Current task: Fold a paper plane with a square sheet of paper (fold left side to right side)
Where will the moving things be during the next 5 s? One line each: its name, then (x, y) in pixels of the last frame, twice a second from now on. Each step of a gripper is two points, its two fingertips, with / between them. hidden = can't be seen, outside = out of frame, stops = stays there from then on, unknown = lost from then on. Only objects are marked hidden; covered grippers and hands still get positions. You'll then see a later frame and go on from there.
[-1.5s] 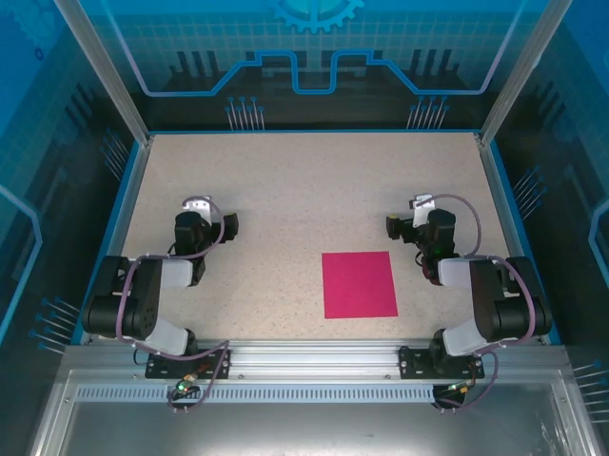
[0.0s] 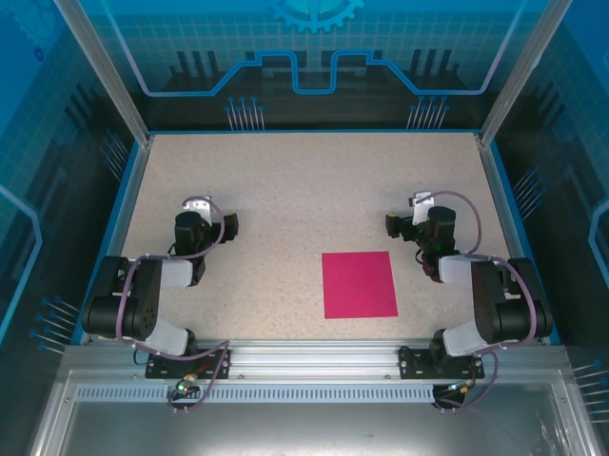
pink sheet of paper: (359, 285) (359, 285) (359, 285) (349, 280) (321, 261) (310, 253) (310, 253) (309, 252) (306, 251) stops
robot's left gripper: (199, 216)/(230, 215) (212, 209)/(241, 198) (239, 251)/(266, 240) (235, 252)/(263, 241) (234, 254)/(262, 242) (261, 258)/(278, 249) (275, 266)/(289, 259) (275, 267)/(286, 261) (275, 267)/(286, 261) (275, 266)/(287, 260) (267, 254)/(285, 247)
robot's right gripper: (392, 215)/(423, 210) (358, 229)/(389, 220) (352, 295)/(383, 283) (338, 294)/(368, 282) (297, 264)/(326, 253) (312, 247)/(343, 239) (315, 247)/(345, 241) (305, 251)/(335, 245) (305, 251)/(331, 246) (317, 252)/(329, 250) (324, 254)/(328, 253)

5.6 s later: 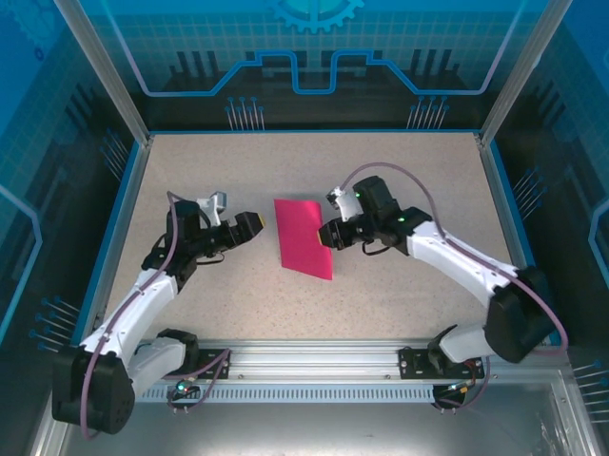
pink sheet of paper: (304, 237) (294, 232) (300, 234) (305, 240) (305, 249) (305, 258) (308, 260) stops
robot's left gripper: (246, 230)/(263, 221) (260, 206)/(267, 212) (277, 221)/(278, 222) (281, 245)/(281, 245) (279, 246)/(281, 246) (287, 246)/(296, 240) (296, 251)/(305, 244) (297, 248)/(304, 243) (289, 247)/(300, 240) (290, 263)/(303, 256) (296, 261)/(306, 258)
robot's right gripper: (319, 237)/(322, 236) (329, 232)/(330, 229) (338, 226)/(344, 220) (344, 245)/(354, 243) (321, 267)/(326, 268) (320, 265)/(325, 266) (322, 252)/(332, 253) (307, 254)/(315, 256) (316, 255)/(317, 255) (327, 258)/(328, 258) (327, 255)/(335, 256)

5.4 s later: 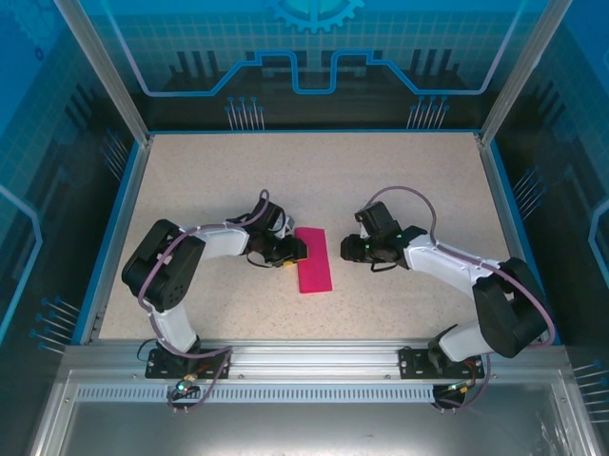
robot's left gripper: (296, 262)/(306, 258) (296, 262)/(306, 259) (296, 262)/(306, 259) (296, 262)/(306, 259) (292, 244)/(301, 243) (309, 258)/(313, 257) (302, 263)/(306, 262) (291, 256)/(295, 255) (307, 266)/(311, 265) stops
robot's right gripper: (345, 251)/(356, 252) (342, 256)/(353, 258) (324, 262)/(329, 263) (323, 265)/(328, 265) (324, 265)/(328, 265) (324, 265)/(328, 265) (324, 266)/(329, 266) (324, 266)/(328, 266) (324, 266)/(328, 266) (320, 263)/(324, 264) (310, 249)/(314, 250)

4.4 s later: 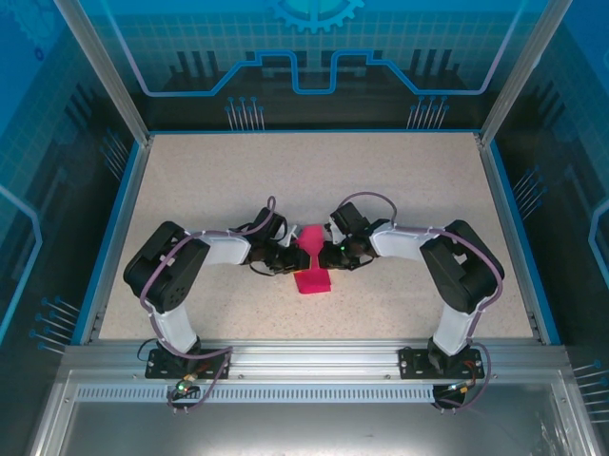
robot's left gripper: (306, 269)/(310, 268) (306, 269)/(310, 268) (305, 275)/(310, 274) (304, 292)/(309, 292) (303, 301)/(309, 301) (306, 271)/(312, 271) (304, 276)/(310, 275) (304, 276)/(310, 275) (308, 264)/(315, 263) (306, 261)/(313, 260) (302, 254)/(309, 252)
robot's right gripper: (321, 265)/(325, 265) (312, 250)/(316, 251) (311, 253)/(315, 253) (312, 253)/(315, 253) (312, 253)/(315, 253) (312, 253)/(315, 253) (313, 249)/(319, 249) (327, 276)/(331, 276) (327, 283)/(331, 283) stops

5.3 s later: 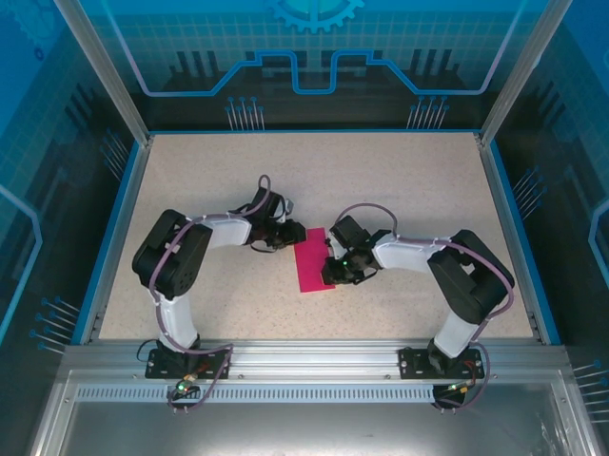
robot's left gripper: (297, 240)/(303, 238) (298, 231)/(306, 229) (285, 221)/(295, 218) (296, 262)/(305, 259) (300, 275)/(308, 273) (299, 275)/(306, 274) (298, 274)/(305, 272) (295, 281)/(302, 279) (295, 285)/(302, 283) (295, 282)/(302, 281) (299, 287)/(306, 286)
robot's right gripper: (327, 282)/(331, 282) (324, 282)/(328, 282) (323, 280)/(337, 280) (342, 269)/(366, 272) (340, 273)/(364, 276) (328, 267)/(346, 270) (322, 254)/(340, 257) (318, 261)/(336, 263) stops

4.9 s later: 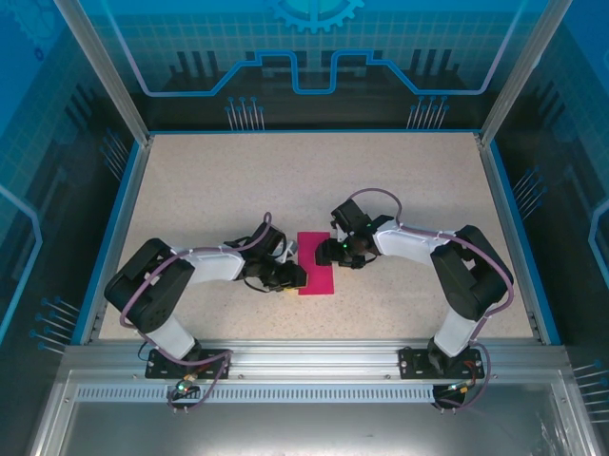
robot's left gripper: (299, 287)/(306, 285) (299, 287)/(305, 286) (299, 287)/(305, 286) (299, 287)/(305, 286) (299, 287)/(305, 286) (294, 285)/(304, 283) (286, 272)/(299, 272) (283, 270)/(296, 272) (282, 273)/(295, 279) (302, 279)/(318, 291) (317, 279)/(337, 296)
robot's right gripper: (320, 262)/(340, 264) (315, 266)/(335, 267) (314, 269)/(333, 270) (311, 268)/(331, 270) (314, 269)/(334, 270) (310, 264)/(329, 266) (313, 267)/(332, 271) (312, 265)/(329, 270) (313, 255)/(329, 262) (310, 247)/(324, 254) (308, 245)/(322, 252)

